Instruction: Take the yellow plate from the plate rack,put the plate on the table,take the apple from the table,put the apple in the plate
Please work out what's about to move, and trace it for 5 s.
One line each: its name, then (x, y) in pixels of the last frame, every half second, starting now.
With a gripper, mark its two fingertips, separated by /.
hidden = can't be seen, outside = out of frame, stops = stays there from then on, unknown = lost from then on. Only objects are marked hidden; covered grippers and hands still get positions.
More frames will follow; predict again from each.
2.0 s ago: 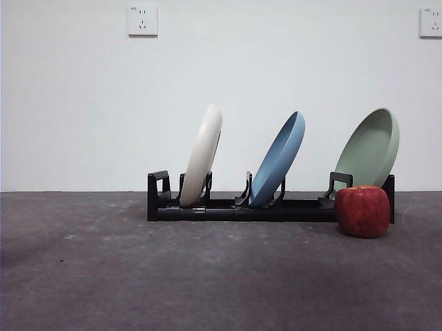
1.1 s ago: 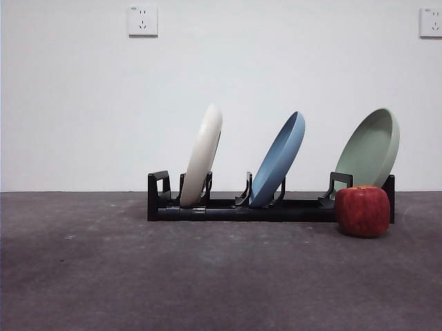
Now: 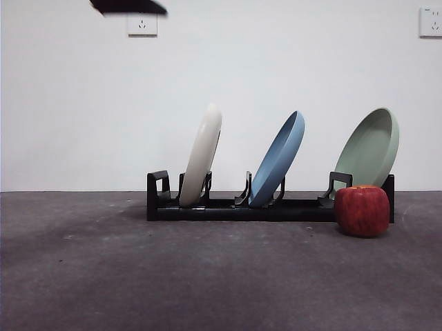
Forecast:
pale cream plate: (201, 156) (201, 156) (201, 156) (202, 155) (200, 81) (208, 96) (222, 216) (228, 252) (221, 252) stops
left gripper: (167, 13)/(199, 0) (198, 126)/(233, 102) (203, 131)/(224, 122) (206, 124)/(220, 123) (205, 39)/(216, 41) (219, 67)/(225, 76) (230, 225)/(241, 244) (254, 248)/(272, 273) (271, 210)/(279, 228) outside outside
right gripper: outside outside outside outside outside outside outside outside outside (338, 163)/(396, 170) (337, 200)/(394, 202)

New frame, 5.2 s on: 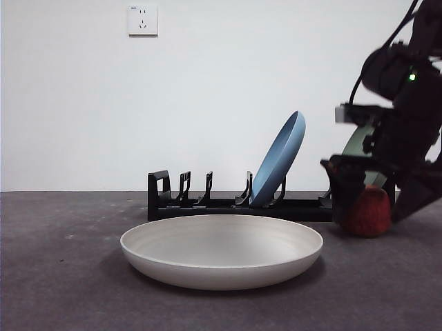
red apple: (362, 211) (366, 190) (288, 136) (236, 206) (228, 225) (223, 225) stops
right gripper: (336, 222)/(394, 221) (345, 208)/(393, 205) (263, 152)/(310, 155) (212, 231)/(262, 225) (204, 252)/(255, 243) (196, 228)/(258, 223) (244, 116)/(309, 135) outside outside outside outside

